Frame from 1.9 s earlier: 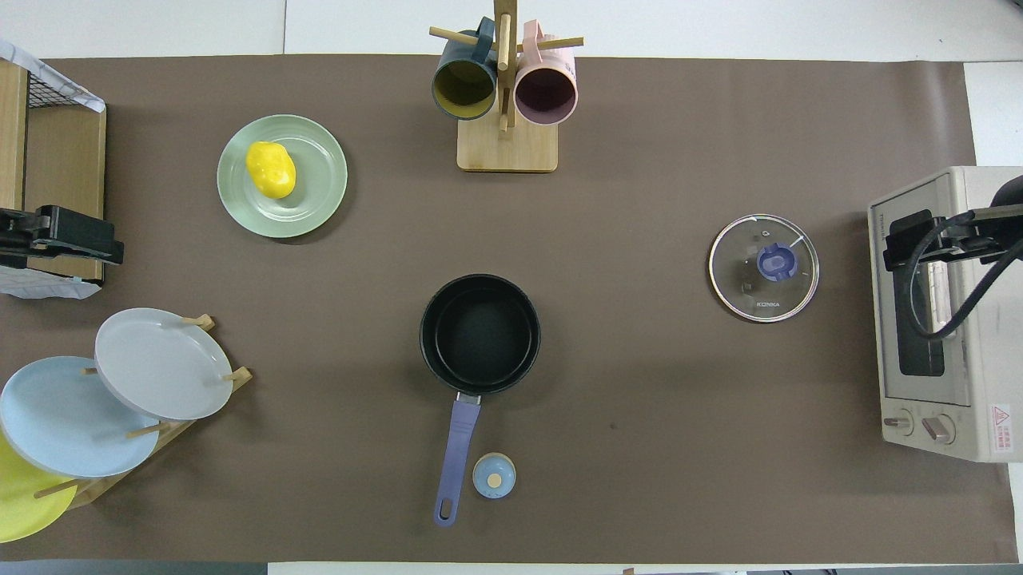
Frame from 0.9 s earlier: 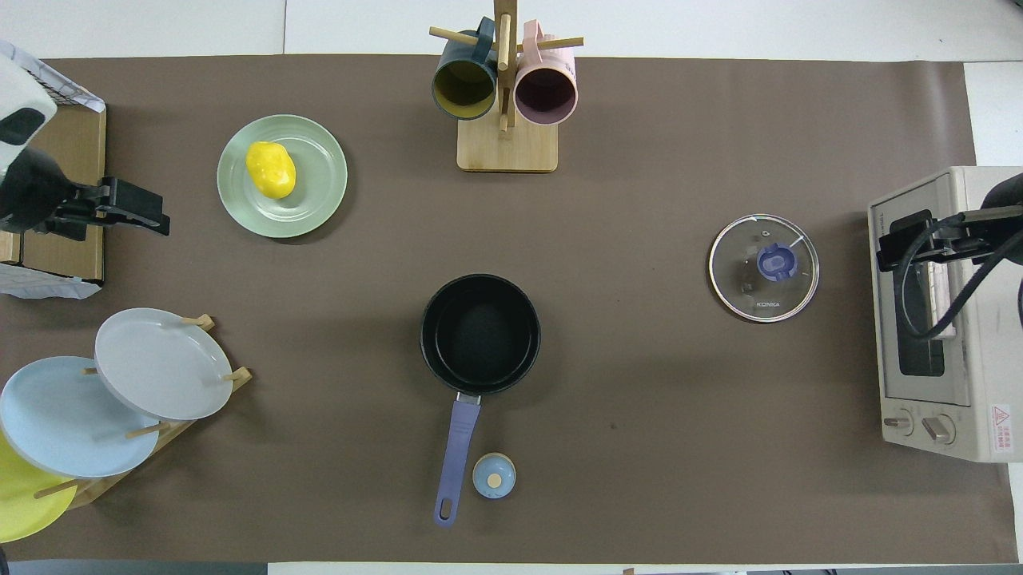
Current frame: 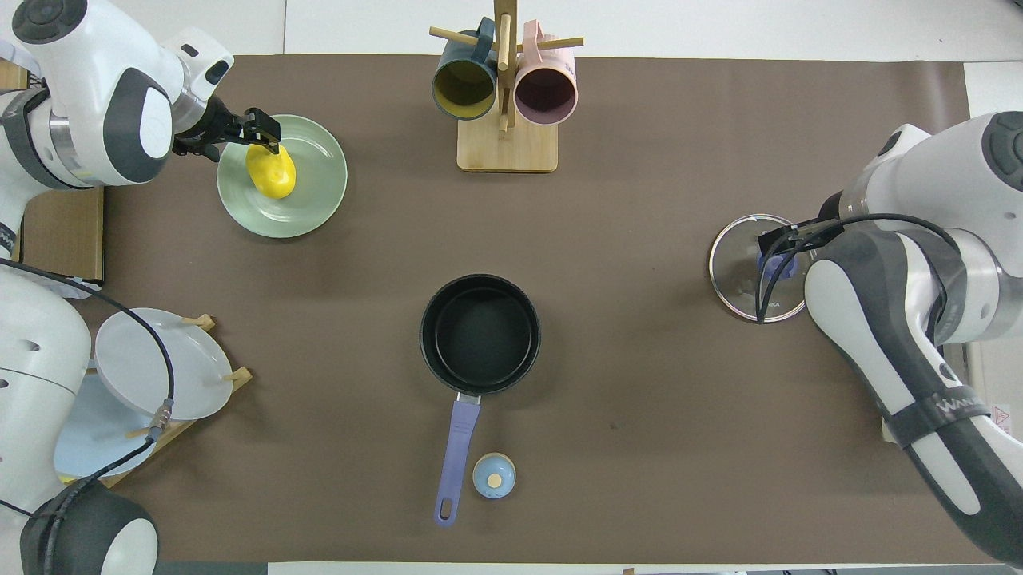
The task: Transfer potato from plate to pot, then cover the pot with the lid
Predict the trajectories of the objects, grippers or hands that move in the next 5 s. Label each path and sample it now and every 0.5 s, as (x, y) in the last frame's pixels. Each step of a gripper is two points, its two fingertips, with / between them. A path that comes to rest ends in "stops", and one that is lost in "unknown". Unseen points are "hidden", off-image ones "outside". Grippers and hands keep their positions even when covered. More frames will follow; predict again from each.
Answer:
yellow potato: (272, 169) (272, 169) (272, 169) (270, 171) (248, 160) (405, 274) (476, 327) (481, 339) hidden hidden (483, 347)
glass lid with blue knob: (764, 268) (764, 268) (764, 268) (764, 268) (764, 268) (764, 268) (764, 268) (768, 267) (770, 261) (750, 261) (683, 274)
robot's left gripper: (272, 146)/(217, 154) (291, 144)/(236, 150) (290, 159)/(235, 163) (286, 162)/(248, 165) (267, 143)/(222, 151) (411, 249)/(360, 262) (498, 315)/(455, 325) (491, 317)/(451, 324) (498, 330)/(459, 335) (501, 337)/(462, 340) (489, 317)/(429, 321)
robot's right gripper: (829, 236)/(767, 249) (808, 248)/(751, 261) (803, 249)/(748, 261) (792, 253)/(745, 263) (792, 253)/(744, 264) (790, 256)/(745, 267) (782, 258)/(751, 267) (781, 260)/(751, 269) (812, 240)/(783, 250) (765, 252)/(734, 259) (711, 264)/(679, 269)

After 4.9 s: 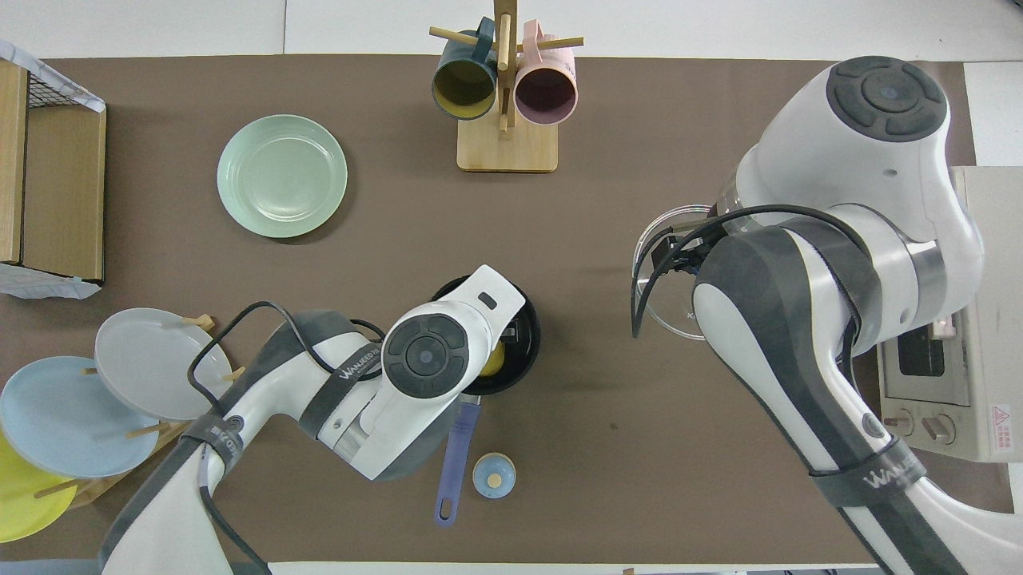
glass lid with blue knob: (700, 272) (582, 288) hidden (481, 324) (481, 325) (480, 328) stops
robot's left gripper: (500, 326)/(441, 329) (301, 241)/(223, 247) (135, 242)/(50, 245) (141, 266)/(55, 267) (115, 280)/(25, 281) (108, 277)/(17, 278) (114, 277)/(24, 278) stops
robot's right gripper: (718, 264)/(686, 269) (616, 267)/(583, 270) (497, 317)/(466, 316) (488, 314)/(458, 312) (499, 316)/(471, 314) (496, 319)/(468, 318) (499, 329)/(471, 328) (498, 333)/(469, 332) (495, 331)/(466, 329) (500, 331)/(460, 328) (538, 296)/(474, 290)

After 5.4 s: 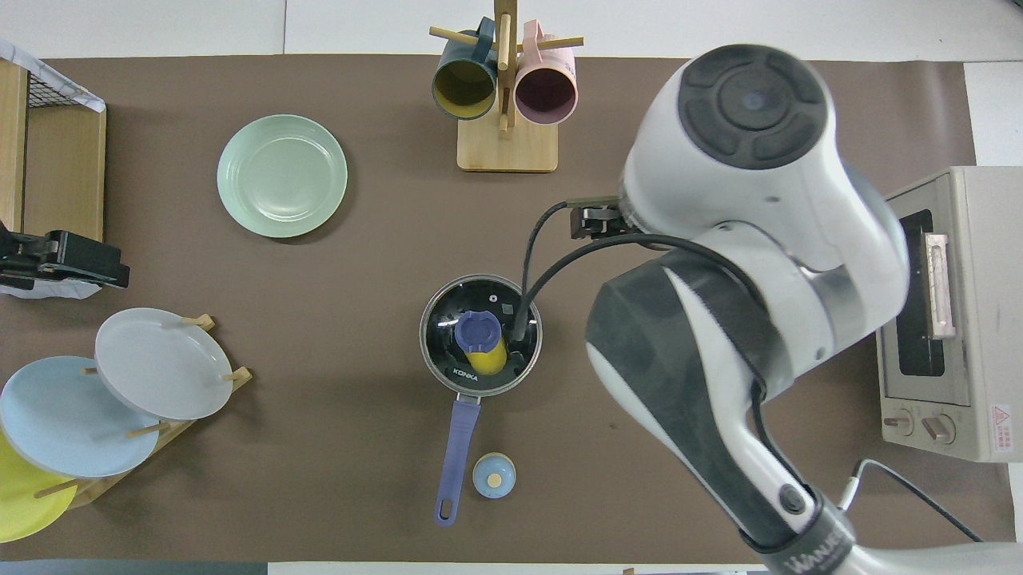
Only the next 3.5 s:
robot's right gripper: (674, 234)/(596, 234) (877, 224)/(785, 237) (938, 262)/(846, 270) (950, 266)/(860, 271) (962, 267)/(871, 270) (962, 267)/(871, 270) (978, 271)/(887, 271) (982, 280)/(896, 278)

